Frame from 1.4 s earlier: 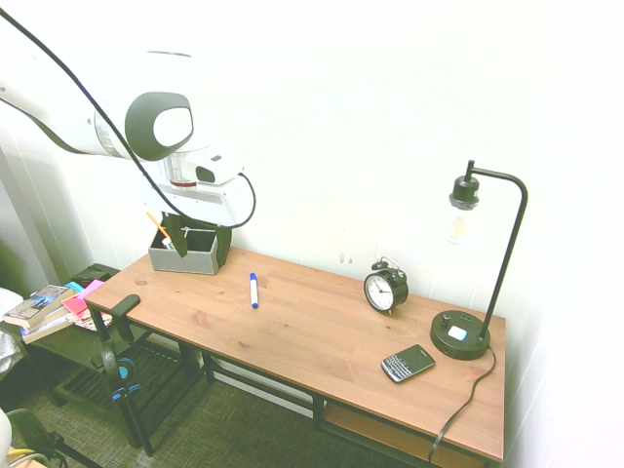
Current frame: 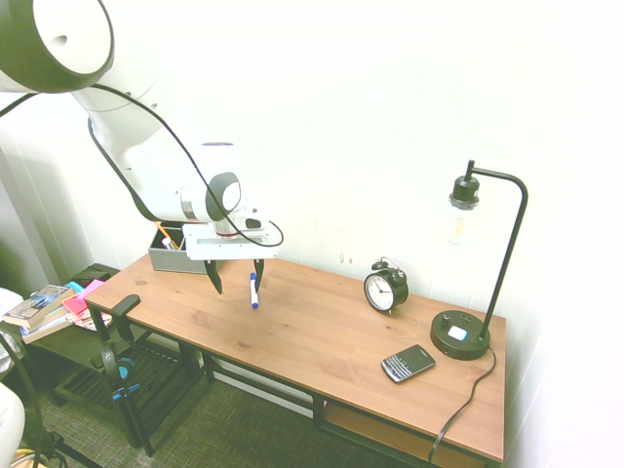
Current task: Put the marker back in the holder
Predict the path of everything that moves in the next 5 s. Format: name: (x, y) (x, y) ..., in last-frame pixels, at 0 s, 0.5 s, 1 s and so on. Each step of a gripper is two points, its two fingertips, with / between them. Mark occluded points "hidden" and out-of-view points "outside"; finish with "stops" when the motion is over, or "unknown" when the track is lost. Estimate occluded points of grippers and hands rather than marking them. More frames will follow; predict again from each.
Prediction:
white marker with blue cap: (253, 291) (253, 291) (253, 291) (253, 291) (251, 291) (249, 291) (233, 272) (203, 238) (191, 216) (203, 214) (212, 222)
gripper: (257, 290)/(224, 290) (261, 287)/(229, 288) (263, 287)/(233, 289) (264, 286)/(233, 288) (258, 287)/(238, 288) (252, 288)/(246, 289) (249, 278)/(246, 278) (207, 227)/(204, 226) (195, 207)/(193, 207) (206, 207)/(204, 207) (215, 215)/(213, 214)

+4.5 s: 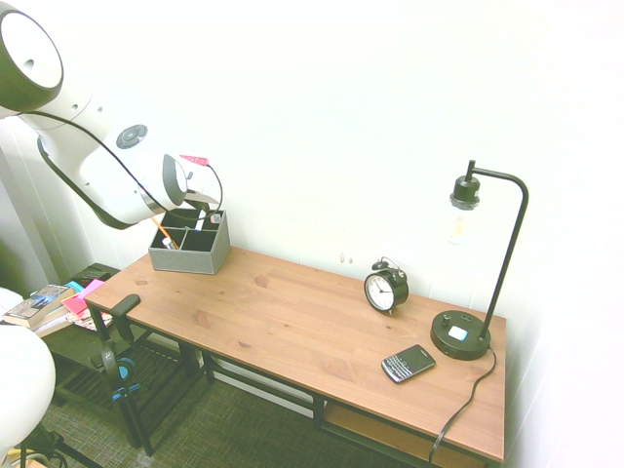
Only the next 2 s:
white marker with blue cap: (203, 214) (212, 221) (211, 236) (210, 241) (205, 245)
gripper: (206, 208)/(204, 208) (215, 214)/(213, 213) (216, 228)/(214, 228) (215, 231)/(212, 230) (213, 229)/(200, 226)

